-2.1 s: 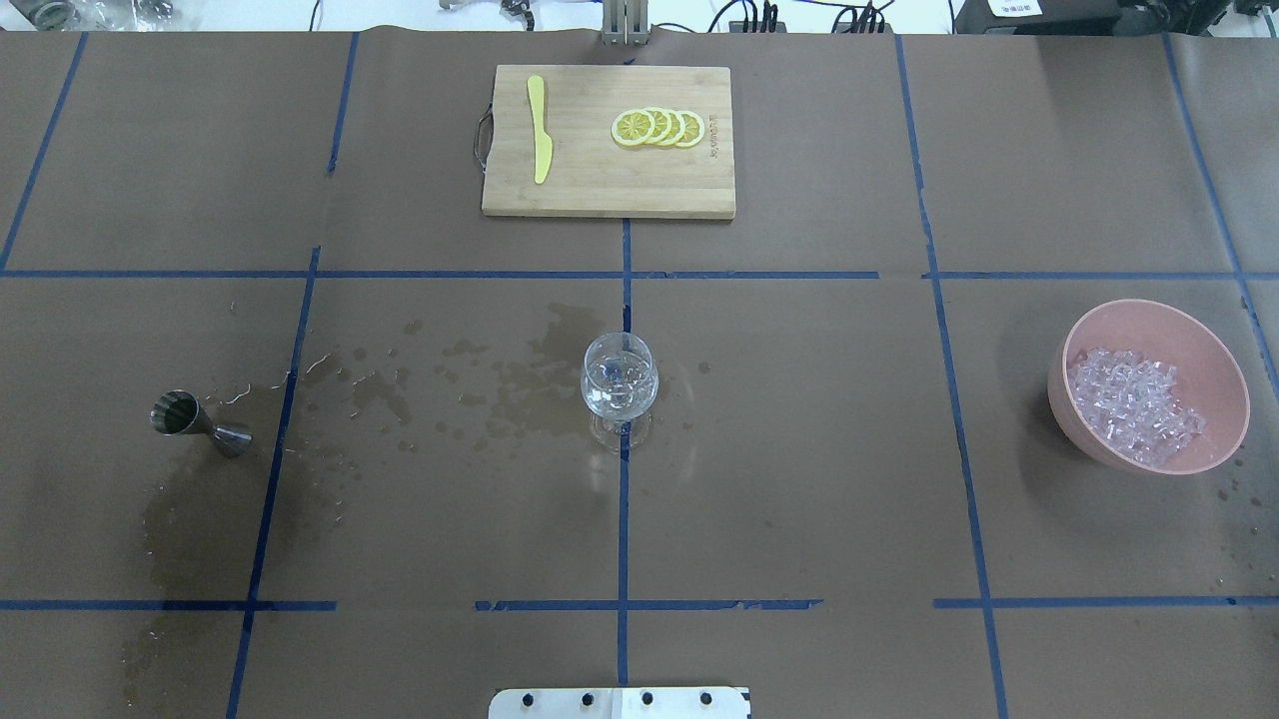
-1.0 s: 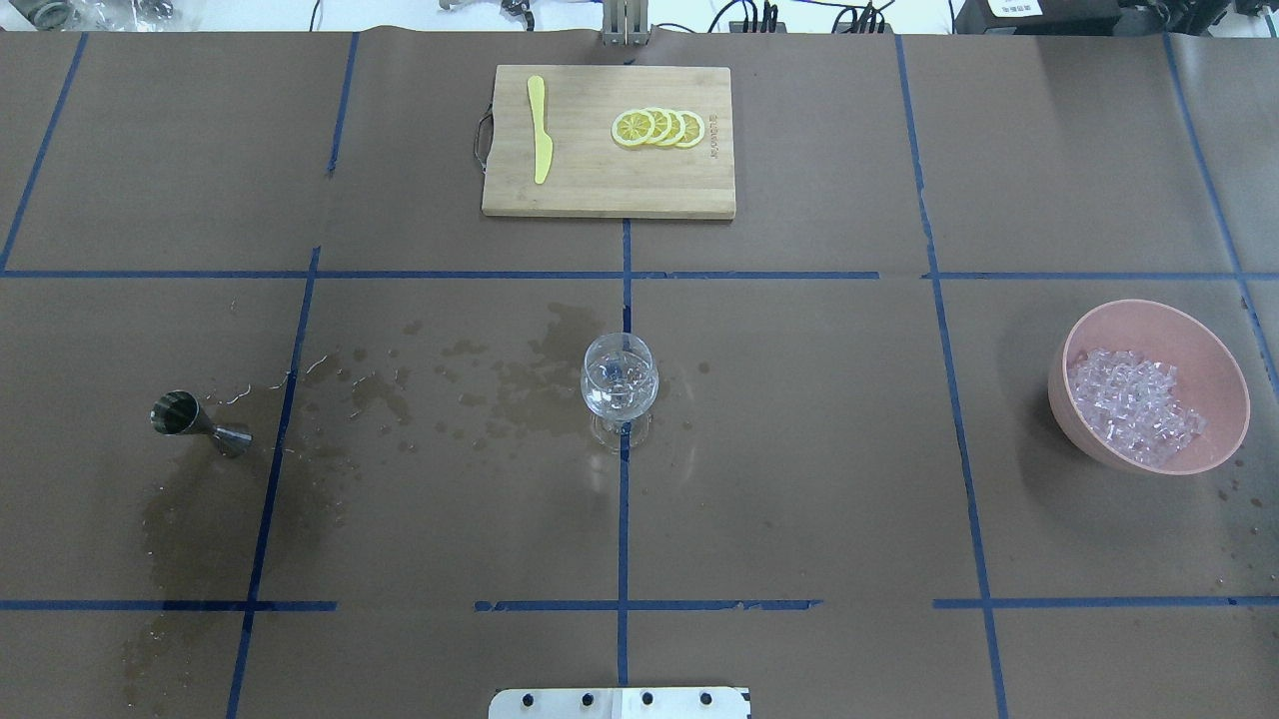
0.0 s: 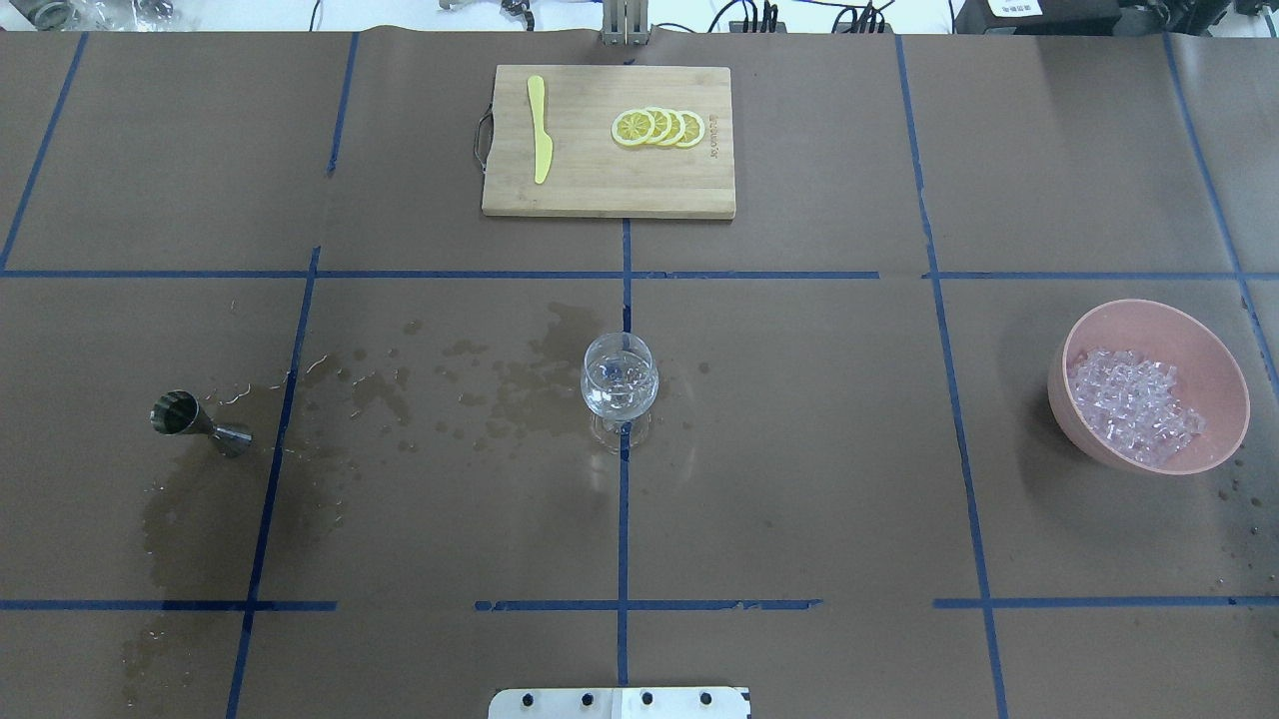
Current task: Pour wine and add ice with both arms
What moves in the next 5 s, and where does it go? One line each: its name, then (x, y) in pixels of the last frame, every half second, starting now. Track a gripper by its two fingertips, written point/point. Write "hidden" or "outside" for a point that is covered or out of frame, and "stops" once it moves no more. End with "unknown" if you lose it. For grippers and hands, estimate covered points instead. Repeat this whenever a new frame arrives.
robot's left gripper: outside (3, 258)/(55, 291) (62, 282)/(131, 311) (97, 351)/(173, 365) (109, 392)/(188, 403) (125, 415)/(206, 428) (136, 421)/(217, 433) (168, 429)/(246, 441) (169, 417)/(235, 427) (172, 409)/(233, 417) (198, 406)/(223, 410)

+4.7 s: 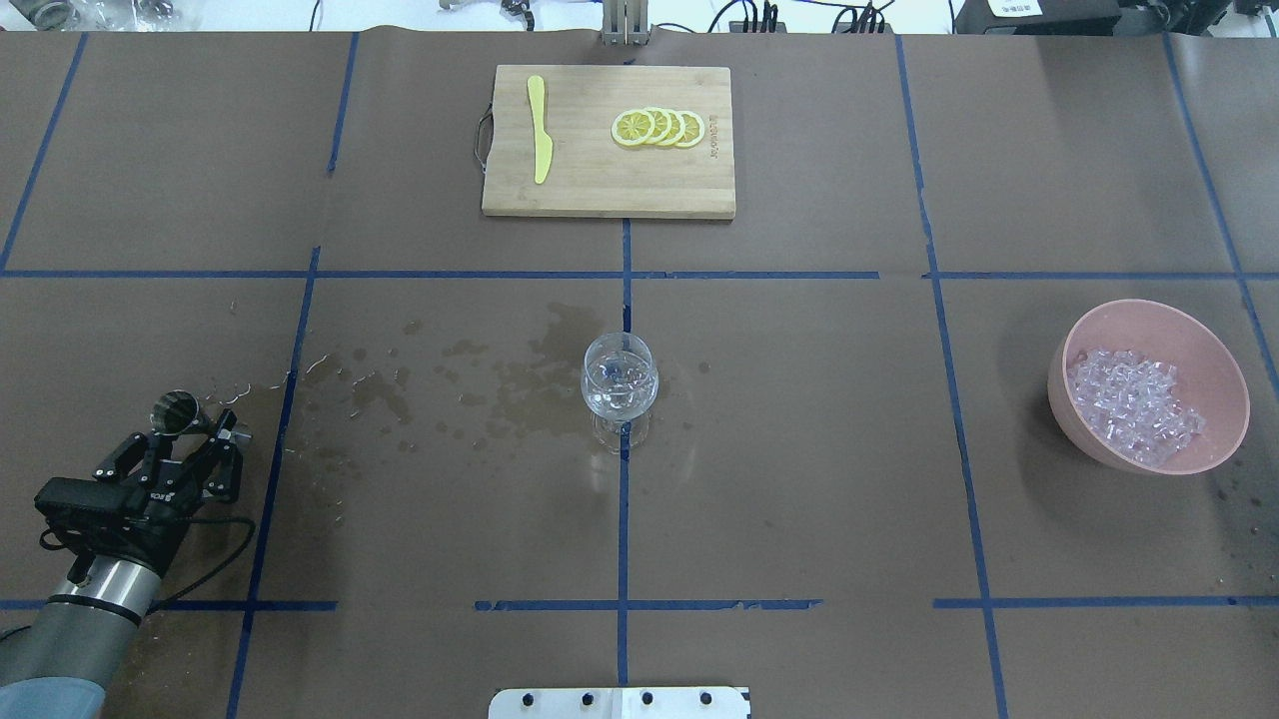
steel jigger: (198, 421) (199, 407) (214, 383) (329, 357) (409, 339) (467, 332) (510, 335) (542, 334) (547, 343) stops
robot's left gripper: (180, 408)/(231, 415) (205, 403)/(224, 406) (229, 377)/(248, 380) (341, 351)/(359, 355) (433, 325)/(453, 330) (477, 324)/(497, 331) (508, 328)/(527, 336) (530, 321)/(548, 332) (531, 322)/(546, 335) (534, 325)/(546, 339) (545, 318)/(553, 332)

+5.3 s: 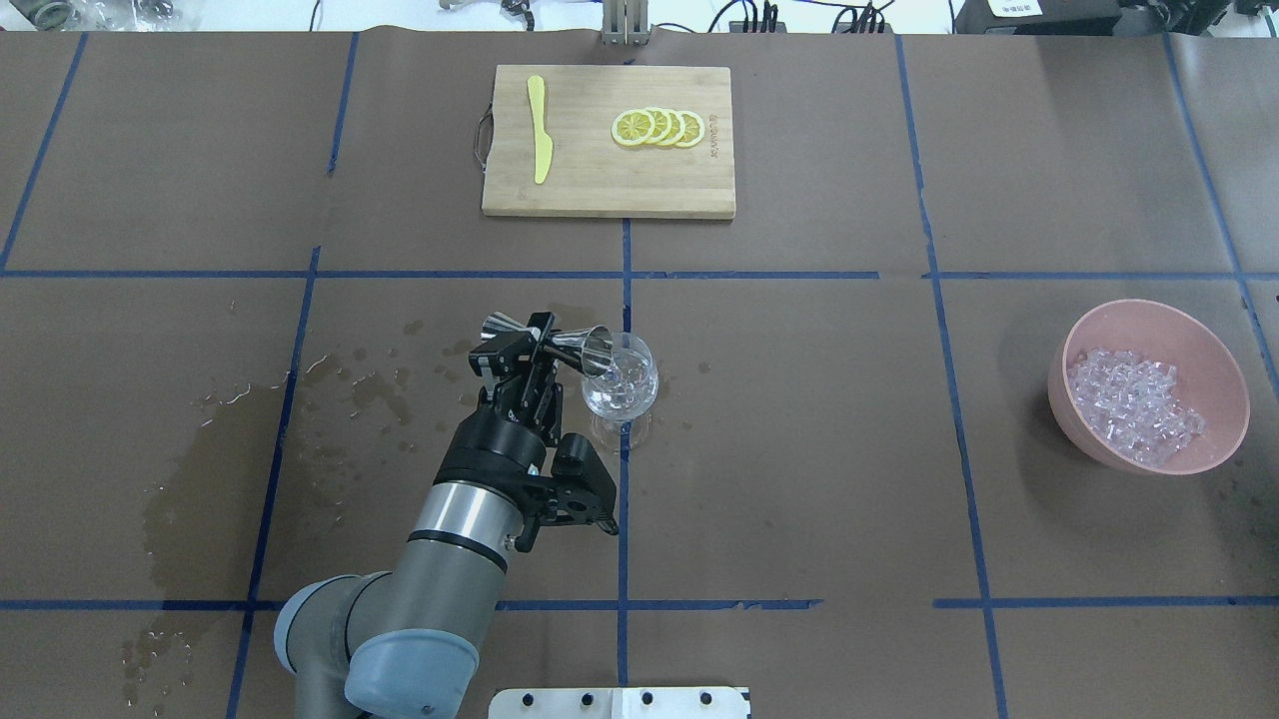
steel jigger: (550, 344) (551, 319) (555, 302) (540, 295) (444, 290) (204, 329) (78, 348) (58, 357) (76, 371) (93, 385) (132, 411)
robot's left gripper: (546, 311)/(551, 325) (553, 288)/(554, 303) (558, 273)/(554, 287) (554, 259)/(550, 272) (439, 258)/(449, 272) (195, 301)/(217, 310) (63, 319)/(87, 328) (46, 324)/(70, 334) (73, 338)/(94, 346) (102, 363)/(121, 370) (148, 397)/(164, 405)
robot's right gripper: outside outside (1273, 303)/outside (1265, 290)/outside (1229, 269)/outside (1212, 262)/(1268, 259) (1214, 262)/(1270, 258) (1217, 268)/(1274, 263) stops

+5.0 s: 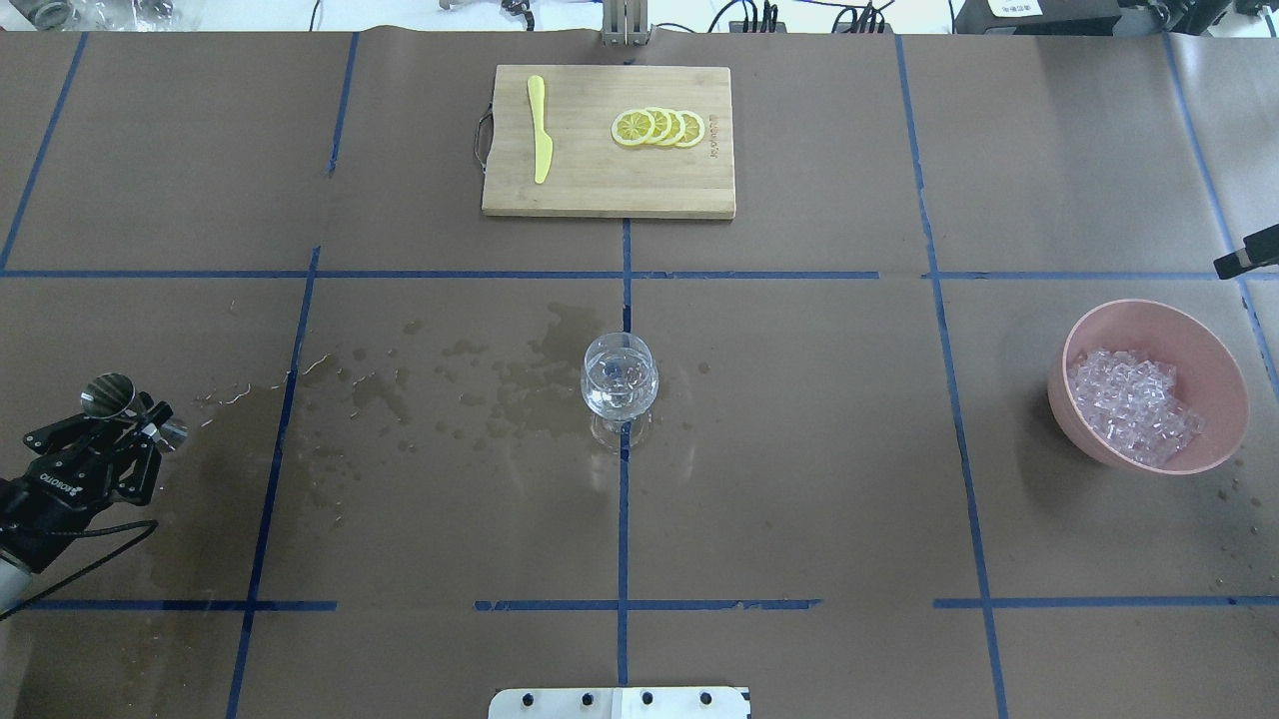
steel jigger: (132, 411) (138, 428) (140, 433) (143, 437) (146, 445) (146, 452) (145, 457) stops
robot's left gripper: (148, 397)/(164, 405) (159, 418)/(173, 424) (160, 424)/(174, 431) (162, 428)/(177, 435) (166, 437)/(180, 444) (166, 439)/(182, 447) (134, 436)/(192, 466) (113, 461)/(168, 502) (21, 520)/(63, 575) outside outside/(20, 381)

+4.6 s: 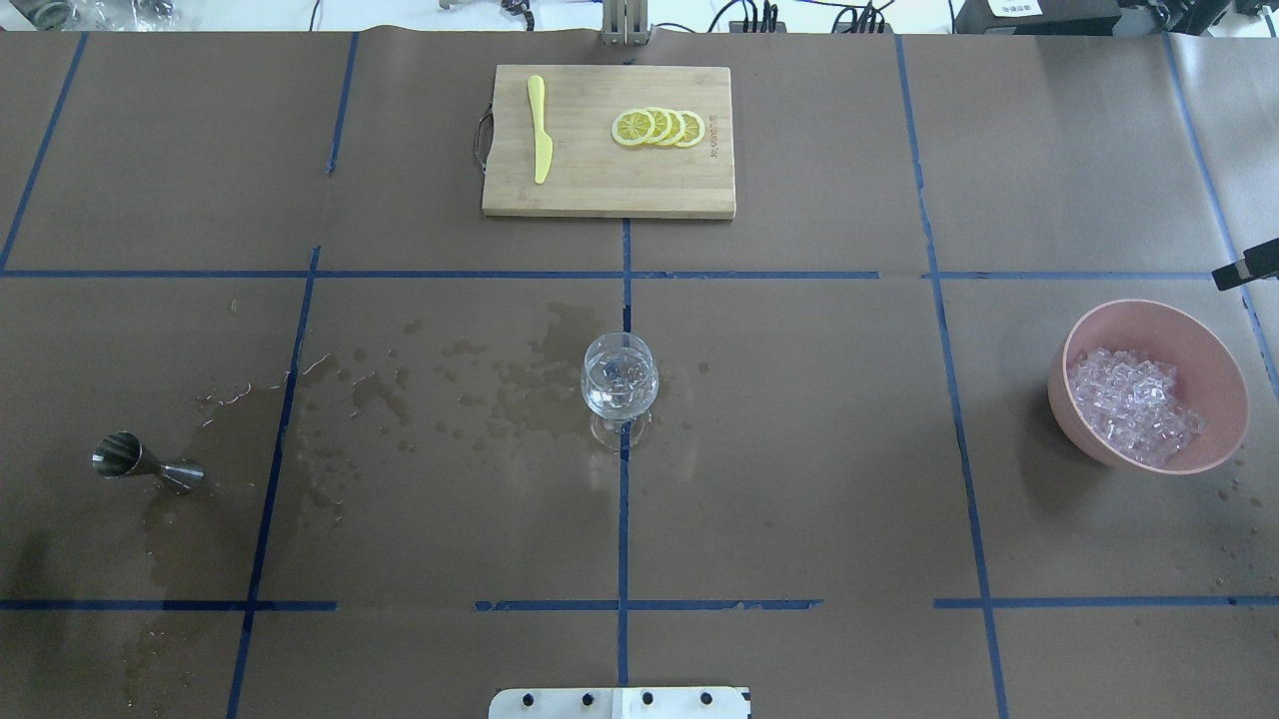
clear ice cube: (1137, 401) (1137, 401) (1137, 401) (1137, 401) (1137, 401) (1136, 392) (1076, 336) (931, 300) (723, 327) (617, 358) (614, 359)
robot's left gripper: outside outside/(18, 358) outside outside outside outside stops
robot's right gripper: (1217, 281)/(1273, 274) (1200, 283)/(1256, 281) (1173, 325)/(1238, 324) (1129, 382)/(1199, 381) (1125, 397)/(1187, 401) (1134, 394)/(1152, 395) (1111, 333)/(1128, 335) (930, 283)/(947, 292) (678, 318)/(698, 331) (615, 352)/(636, 364) (612, 353)/(633, 365)

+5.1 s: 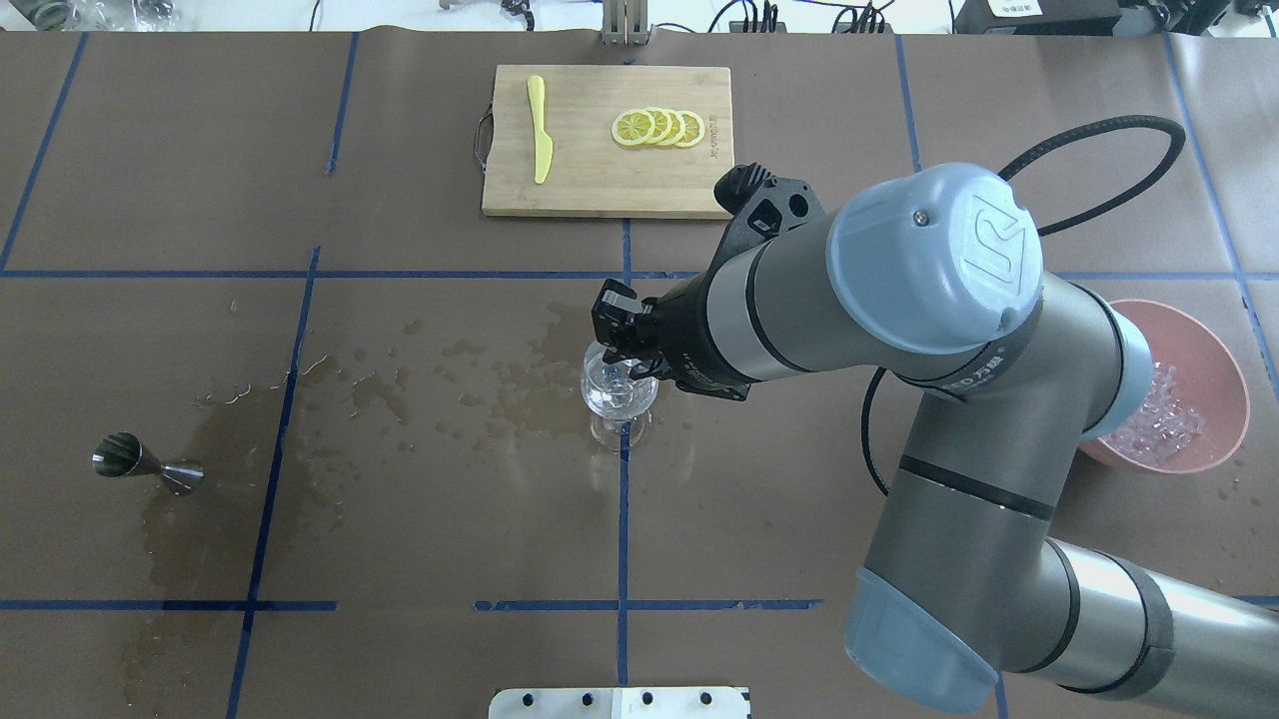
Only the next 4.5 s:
robot's right gripper: (611, 353)/(632, 364) (602, 347)/(644, 370) (636, 330)/(682, 357) (816, 305)/(861, 326) (1049, 254)/(1100, 264) (1277, 224)/outside outside outside outside outside

